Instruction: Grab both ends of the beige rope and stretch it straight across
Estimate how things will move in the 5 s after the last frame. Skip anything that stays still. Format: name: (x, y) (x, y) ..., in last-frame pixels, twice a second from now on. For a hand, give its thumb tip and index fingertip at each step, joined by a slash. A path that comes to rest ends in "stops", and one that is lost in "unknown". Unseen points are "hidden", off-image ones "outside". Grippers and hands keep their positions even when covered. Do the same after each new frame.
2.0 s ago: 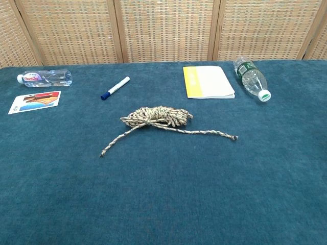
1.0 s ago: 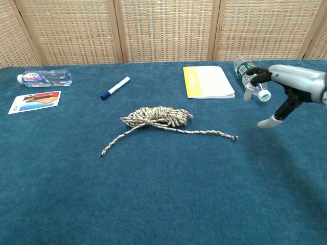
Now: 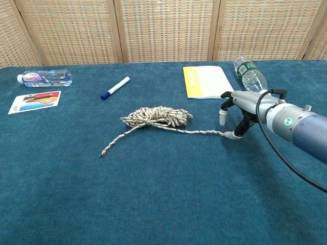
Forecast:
left robot hand: outside outside outside outside outside outside (27, 142)/(55, 101) (79, 144)/(92, 120) (104, 150)/(111, 132) (105, 151)/(110, 134) (110, 153)/(114, 136)
right robot hand: (225, 134)/(222, 125) (224, 138)/(221, 130) (226, 139)/(223, 133) (225, 138)/(224, 134) (225, 136)/(224, 134) (225, 135)/(224, 132) stops

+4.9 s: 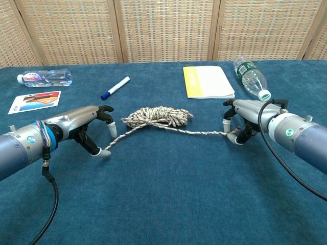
left robot hand: (110, 153)/(114, 136) (110, 153)/(113, 137) (102, 147)/(105, 132) (103, 145)/(106, 136) (103, 144)/(105, 138) (103, 146)/(103, 141) (103, 146)/(102, 142) (103, 146)/(101, 143) (103, 146)/(100, 144) (100, 142)/(97, 139) (86, 130)/(84, 127)
right robot hand: (228, 135)/(226, 132) (231, 134)/(229, 132) (231, 133)/(230, 131) (230, 133)/(229, 131) (232, 133)/(230, 131) (233, 133)/(232, 131) (234, 133)/(232, 131) (234, 132)/(232, 130) (234, 133)/(232, 130) (234, 132)/(232, 130) (237, 129)/(236, 126)

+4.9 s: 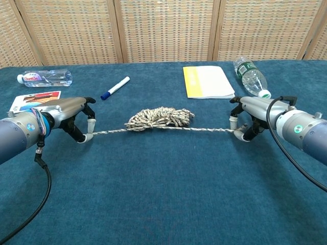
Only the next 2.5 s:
beige rope bundle: (160, 120) (159, 116) (155, 118) (153, 120) stops
left robot hand: (92, 135)/(90, 133) (60, 107)/(58, 104) (36, 102)/(33, 99) (21, 102)/(22, 94) (21, 106)/(28, 91) outside
right robot hand: (235, 132)/(234, 129) (246, 118)/(245, 115) (269, 112)/(267, 109) (284, 112)/(281, 105) (286, 116)/(281, 104) outside

